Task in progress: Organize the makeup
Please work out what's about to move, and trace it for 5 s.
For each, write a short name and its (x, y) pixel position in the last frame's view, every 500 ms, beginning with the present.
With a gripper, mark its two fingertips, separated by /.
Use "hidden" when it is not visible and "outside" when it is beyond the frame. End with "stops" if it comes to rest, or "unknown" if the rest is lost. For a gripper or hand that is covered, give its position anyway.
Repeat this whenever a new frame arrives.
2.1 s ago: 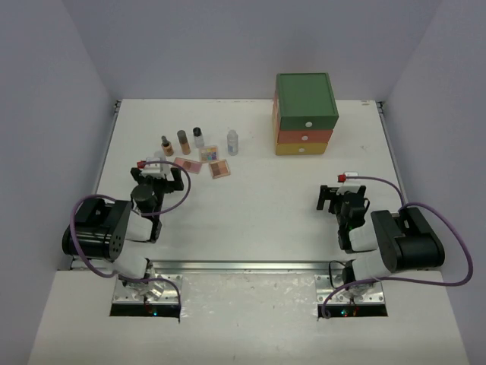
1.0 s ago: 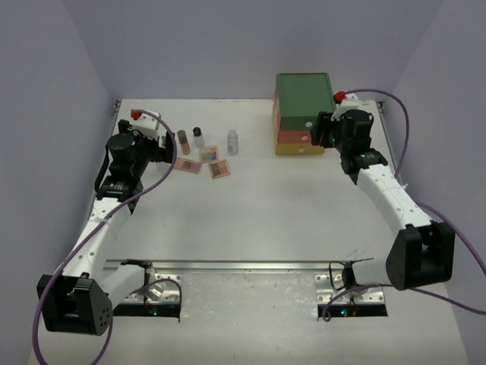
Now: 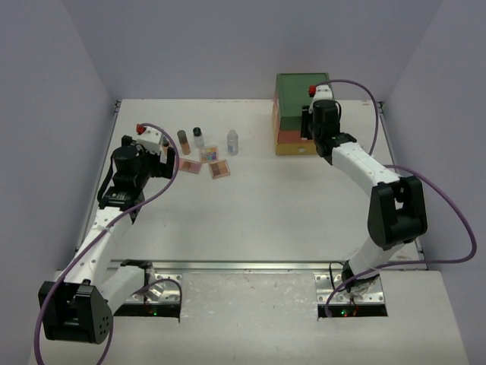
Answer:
clear plastic bottle: hidden hidden (159, 160) (159, 160) (160, 161) (161, 163) (163, 160) (170, 159) (178, 168) (178, 170) hidden
green drawer: (308, 122) (309, 123) (310, 129) (313, 138) stops
robot's left gripper: (143, 149)/(171, 158) (144, 150)/(171, 159) (145, 152)/(172, 162) (144, 154)/(171, 163) (141, 152)/(167, 159) (153, 154)/(171, 158) (157, 159)/(166, 161) (168, 140)/(176, 146) (176, 156)/(183, 163) (177, 159)/(183, 166) (169, 151)/(188, 171)
robot's right gripper: (304, 125)/(312, 124) (306, 123)/(310, 123) (311, 142)/(315, 141) (309, 157)/(323, 156) (301, 165)/(327, 162) (300, 173)/(325, 169) (297, 175)/(321, 168) (235, 198)/(246, 168) (192, 191)/(199, 160) (173, 182)/(176, 166) (189, 176)/(193, 165)

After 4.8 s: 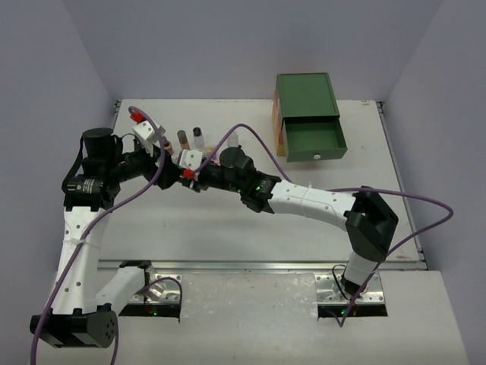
robot's left gripper: (174, 156)/(186, 170) (156, 142)/(180, 159) (150, 170)/(175, 180) (144, 176)/(170, 184) (143, 173)/(169, 181) (143, 173)/(169, 181) (143, 173)/(169, 181) (141, 172)/(167, 180) (139, 178)/(165, 185) stops
robot's right gripper: (175, 177)/(178, 166) (233, 146)/(240, 137) (307, 109)/(318, 105) (314, 134)/(324, 132) (318, 141)/(329, 138) (320, 144)/(333, 141) (316, 133)/(334, 129) (268, 115)/(290, 103) (225, 139)/(247, 127) (223, 136)/(244, 129) (226, 144)/(242, 139)

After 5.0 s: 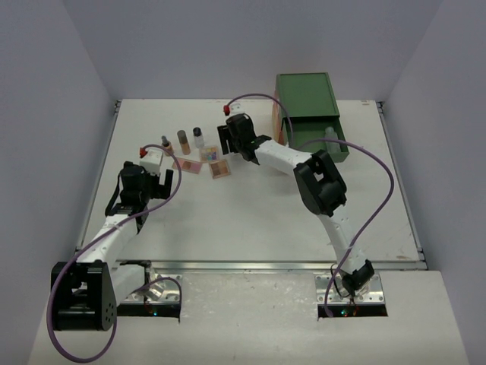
clear bottle with blue label: (232, 142) (231, 145) hidden (312, 124) (313, 138) (309, 142) (303, 142) (297, 143) stops
robot's left gripper: (141, 177)/(167, 184) (142, 178)/(168, 185) (142, 177)/(167, 184) (140, 177)/(166, 184) (140, 177)/(166, 184) (140, 178)/(166, 184) (140, 178)/(166, 185) (141, 176)/(166, 183) (179, 99)/(202, 117) (194, 112)/(212, 126) (193, 126)/(209, 138)
robot's right gripper: (226, 144)/(242, 139) (227, 140)/(235, 137) (230, 117)/(240, 110) (305, 116)/(316, 112) (310, 133)/(320, 130) (307, 141)/(318, 138) (304, 144)/(322, 140) (302, 135)/(321, 131) (299, 129)/(319, 123) (295, 144)/(314, 138) (294, 149)/(312, 143)

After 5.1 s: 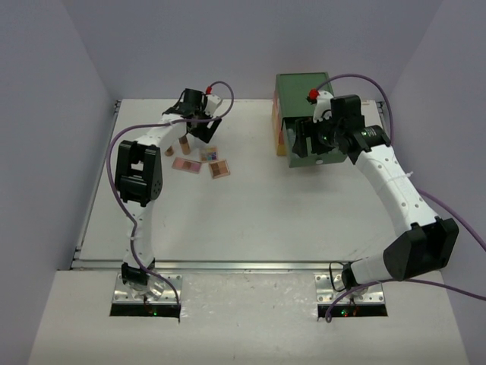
small bottle with black cap: (198, 138) (198, 138) (199, 138) (206, 116) (203, 120) (201, 140) (202, 146) (205, 147) hidden hidden hidden
robot's left gripper: (193, 126)/(209, 137) (196, 134)/(207, 142) (203, 136)/(208, 139) (205, 104)/(211, 109) (202, 118)/(207, 125) (200, 138)/(204, 146) (201, 143)/(205, 150) (196, 136)/(209, 157) (182, 123)/(203, 145) (170, 135)/(194, 153) (168, 137)/(193, 154)
robot's right gripper: (294, 149)/(312, 143) (295, 149)/(315, 143) (297, 148)/(317, 141) (284, 152)/(300, 134) (223, 163)/(233, 134) (204, 160)/(211, 139) (200, 157)/(207, 137) (201, 156)/(205, 146) (274, 132)/(283, 127) (314, 139)/(323, 137) (305, 150)/(321, 147)

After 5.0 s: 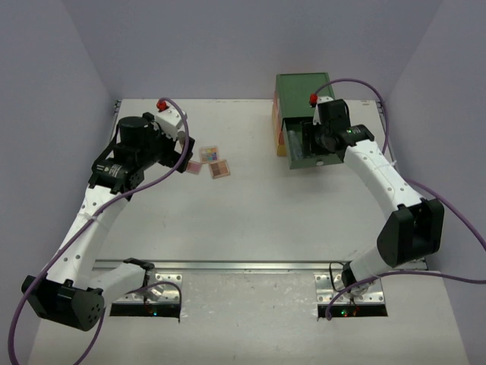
clear plastic bottle: hidden (331, 142) (331, 142) (331, 142) (330, 141) (327, 138) (325, 135) (324, 135) hidden hidden hidden
clear bottle with blue label: (295, 145) (295, 145) (295, 145) (295, 145) (295, 144) (292, 139) (289, 135) (288, 133) (287, 126) (286, 119) hidden
small bottle with black cap: hidden (305, 148) (305, 148) (305, 148) (305, 147) (302, 143) (300, 139) (299, 136) (298, 129) (297, 122) hidden
green drawer: (315, 144) (315, 144) (315, 144) (315, 144) (315, 143) (312, 139) (310, 135) (309, 133) (308, 129) (307, 124) (305, 116)
robot's left gripper: (168, 137)/(193, 154) (168, 138)/(192, 155) (165, 138)/(190, 154) (165, 144)/(189, 160) stops
robot's right gripper: (305, 150)/(321, 147) (306, 134)/(324, 132) (312, 160)/(330, 159) (308, 173)/(325, 174) (308, 164)/(322, 165) (306, 157)/(319, 159) (308, 152)/(314, 153) (308, 152)/(311, 153) (310, 149)/(313, 150) (306, 138)/(309, 138) (303, 118)/(306, 119)

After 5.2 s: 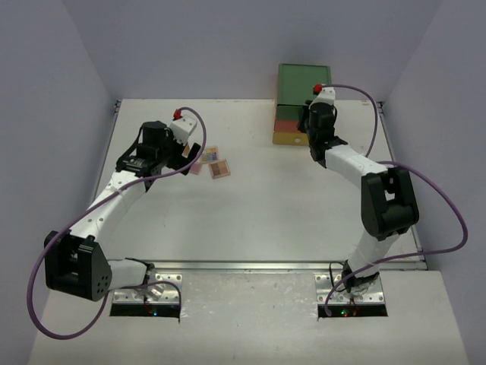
red drawer: (301, 126) (301, 125) (301, 125) (301, 125) (301, 125) (301, 126) (303, 133) (305, 141) (305, 146) stops
robot's left gripper: (167, 144)/(190, 160) (167, 144)/(190, 159) (168, 144)/(190, 160) (168, 144)/(190, 160) (167, 144)/(189, 160) (166, 145)/(189, 160) (168, 146)/(190, 162) (170, 149)/(191, 164) (172, 138)/(193, 152) (176, 130)/(193, 139) (183, 136)/(188, 139)
robot's right gripper: (302, 114)/(305, 115) (299, 113)/(310, 114) (294, 128)/(306, 129) (296, 128)/(305, 129) (297, 126)/(305, 127) (299, 126)/(302, 126) (303, 142)/(306, 142) (306, 161)/(310, 161) (296, 171)/(315, 171) (298, 175)/(318, 174) (300, 178)/(319, 176)

